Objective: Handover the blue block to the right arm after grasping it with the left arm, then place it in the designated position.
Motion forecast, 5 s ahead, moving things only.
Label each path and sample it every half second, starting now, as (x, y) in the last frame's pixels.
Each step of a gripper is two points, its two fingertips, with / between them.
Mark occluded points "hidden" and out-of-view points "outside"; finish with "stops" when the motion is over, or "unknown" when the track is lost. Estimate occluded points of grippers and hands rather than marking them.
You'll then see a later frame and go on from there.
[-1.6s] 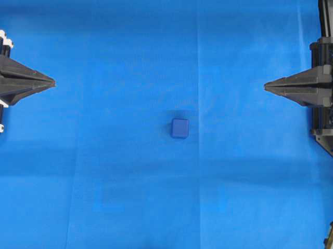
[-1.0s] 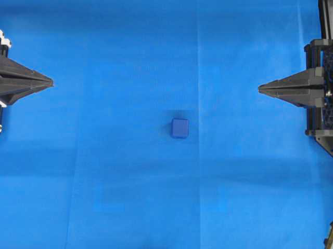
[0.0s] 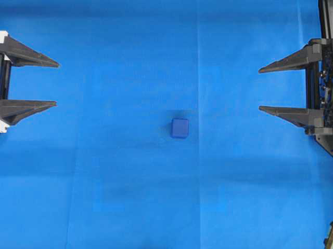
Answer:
left gripper: (59, 65)/(57, 103) (117, 66)/(116, 105) (173, 68)/(174, 106) (184, 79)/(184, 115) (194, 90)/(195, 125) (190, 98)/(191, 131) (189, 99)/(190, 131) (189, 99)/(190, 131) (187, 103)/(188, 134) (184, 112)/(184, 139) (181, 116)/(181, 143)
right gripper: (259, 71)/(259, 108) (258, 71)/(258, 108) (258, 71)/(258, 107) (258, 68)/(257, 105) (258, 65)/(257, 102) (258, 65)/(257, 101) (258, 65)/(257, 101) (258, 65)/(257, 101) (257, 65)/(256, 101) (255, 65)/(254, 101) (255, 64)/(253, 100)

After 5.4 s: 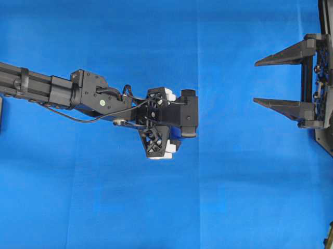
blue block: (180, 128) (179, 126) (178, 123) (177, 117) (177, 112) (176, 110) (176, 110) (176, 110) (176, 106) (171, 101) (165, 96)
left gripper: (181, 116)/(181, 142) (180, 116)/(181, 137) (179, 113)/(179, 133) (179, 106)/(179, 129) (179, 99)/(180, 125) (180, 97)/(180, 123) (180, 97)/(180, 123) (180, 97)/(180, 123) (178, 93)/(180, 121) (173, 87)/(177, 118) (167, 81)/(172, 114)

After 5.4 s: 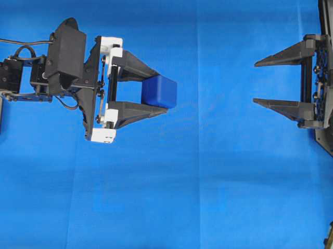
right gripper: (254, 65)/(253, 100) (254, 66)/(253, 102) (255, 68)/(252, 103) (258, 73)/(252, 99) (258, 77)/(251, 99) (258, 79)/(251, 98) (258, 79)/(251, 98) (243, 80)/(238, 98) (211, 81)/(210, 100) (178, 81)/(181, 101) (155, 82)/(162, 101)

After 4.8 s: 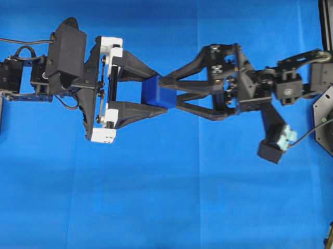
blue block: (159, 92) (160, 92) (160, 92) (161, 92) (162, 94) (177, 94) (206, 92) (219, 92) (223, 90) (227, 89) (231, 86)
left gripper: (162, 77)/(168, 110) (162, 76)/(168, 110) (163, 76)/(169, 110) (164, 74)/(169, 109) (165, 74)/(169, 113) (161, 75)/(162, 114) (150, 75)/(149, 113) (144, 74)/(142, 112) stops
right gripper: (159, 82)/(164, 101) (150, 82)/(159, 101) (143, 81)/(155, 100) (144, 80)/(157, 99) (146, 81)/(158, 100) (161, 81)/(173, 100) (191, 78)/(202, 99) (204, 77)/(213, 100) (209, 74)/(214, 104) (213, 72)/(216, 108) (218, 68)/(219, 106)

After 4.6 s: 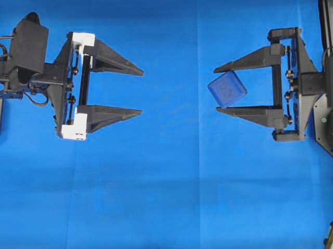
blue block: (227, 89) (231, 85) (232, 85) (232, 84) (232, 84) (239, 93) (242, 98) (240, 100) (223, 106) (196, 115) (181, 128)
right gripper: (214, 71)/(216, 109) (218, 68)/(220, 105) (219, 68)/(220, 105) (219, 67)/(220, 104) (219, 67)/(220, 104) (228, 79)/(227, 112) (232, 85)/(231, 116) (231, 86)/(230, 118) (215, 93)/(214, 123) (190, 103)/(189, 131) (177, 117)/(176, 142)

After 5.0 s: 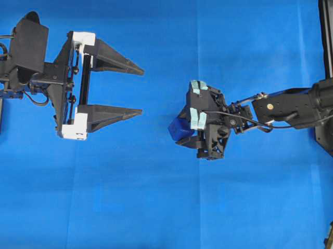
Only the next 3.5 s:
blue block: (181, 129) (175, 131) (175, 130) (178, 129) (189, 132) (192, 134) stops
right gripper: (177, 117)/(175, 143) (172, 119)/(170, 144) (171, 118)/(170, 144) (170, 118)/(170, 144) (170, 117)/(170, 143) (185, 96)/(183, 125) (207, 77)/(205, 110) (232, 60)/(228, 96)

